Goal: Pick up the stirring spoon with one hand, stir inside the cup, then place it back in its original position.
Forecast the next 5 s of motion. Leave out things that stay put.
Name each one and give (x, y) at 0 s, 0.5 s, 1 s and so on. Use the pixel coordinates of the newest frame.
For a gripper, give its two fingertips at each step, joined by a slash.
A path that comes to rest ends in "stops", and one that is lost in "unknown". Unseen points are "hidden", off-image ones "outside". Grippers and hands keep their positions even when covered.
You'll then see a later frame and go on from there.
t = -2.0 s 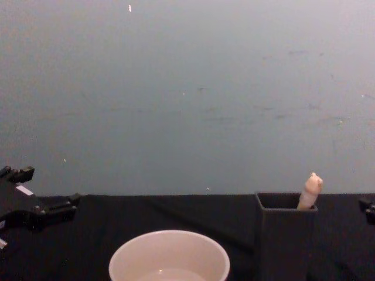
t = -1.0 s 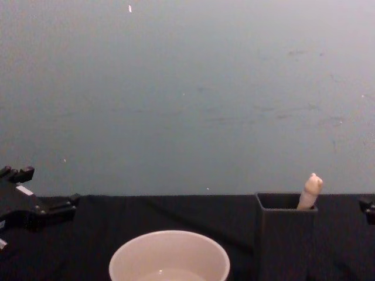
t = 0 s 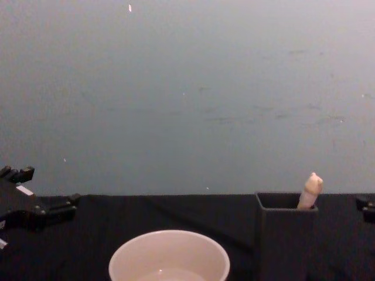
metal spoon with wooden handle: (292, 229) (292, 229) (292, 229) (292, 229) (292, 229) (292, 229) (294, 229) (292, 224) (301, 181) (309, 139) (282, 145)
robot's right gripper: (363, 202)/outside (340, 209)/outside (312, 202)/(349, 185) (286, 192)/(325, 179) (282, 193)/(320, 180) (286, 190)/(314, 181) (298, 187)/(307, 184) (297, 181)/(305, 178) (302, 133)/(310, 131) (316, 89)/(324, 87) (315, 62)/(323, 61)

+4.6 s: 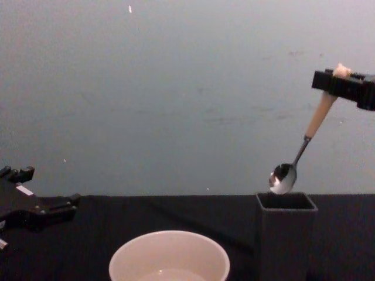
metal spoon with wooden handle: (311, 131) (275, 149) (239, 168) (206, 188) (189, 213) (182, 225) (186, 231) (195, 240) (191, 252) (173, 251) (176, 238)
robot's right gripper: (319, 80)/(326, 78) (307, 63)/(315, 62) (251, 88)/(257, 86) (208, 138)/(214, 134) (187, 164)/(193, 158) (177, 179)/(184, 172) (174, 189)/(180, 182) (192, 192)/(198, 184) (192, 207)/(198, 199) (161, 204)/(168, 196) (170, 192)/(177, 184)

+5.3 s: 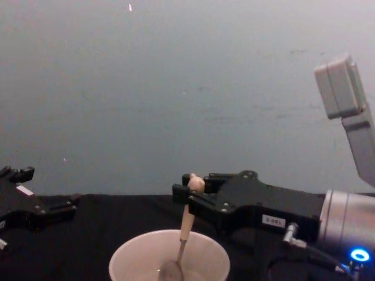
metal spoon with wooden handle: (185, 235) (193, 247) (184, 255) (160, 241) (177, 228) (187, 228) (196, 234) (180, 246) (168, 254) (178, 243) (188, 235)
robot's right gripper: (178, 191)/(185, 184) (200, 192)/(207, 184) (180, 205)/(187, 196) (154, 192)/(162, 185) (172, 181)/(179, 175) (180, 182)/(187, 176) (198, 187)/(205, 181) (189, 202)/(195, 194) (158, 200)/(166, 193) (176, 190)/(183, 184) (182, 189)/(189, 183)

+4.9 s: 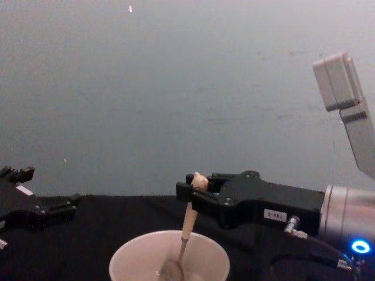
metal spoon with wooden handle: (186, 234) (198, 236) (189, 237) (173, 237) (173, 235) (183, 232) (199, 213) (226, 172) (252, 131) (299, 128) (307, 148)
robot's right gripper: (182, 190)/(189, 184) (193, 187)/(200, 181) (195, 204)/(201, 197) (164, 198)/(171, 191) (175, 184)/(182, 178) (184, 184)/(191, 178) (184, 177)/(191, 171) (202, 125)/(209, 119) (253, 80)/(260, 76) (303, 76)/(309, 72) (317, 90)/(323, 86)

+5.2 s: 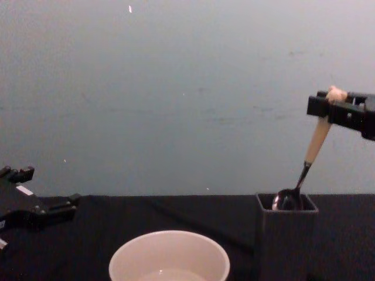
metal spoon with wooden handle: (311, 156) (294, 189) (287, 210) (289, 220) (290, 225) stops
robot's right gripper: (313, 104)/(319, 101) (294, 139)/(300, 136) (286, 161)/(292, 158) (287, 173)/(293, 170) (287, 180)/(293, 177) (284, 180)/(294, 175) (277, 182)/(299, 172) (280, 145)/(309, 135) (321, 131)/(362, 123) (318, 201)/(360, 190) (317, 212)/(359, 200)

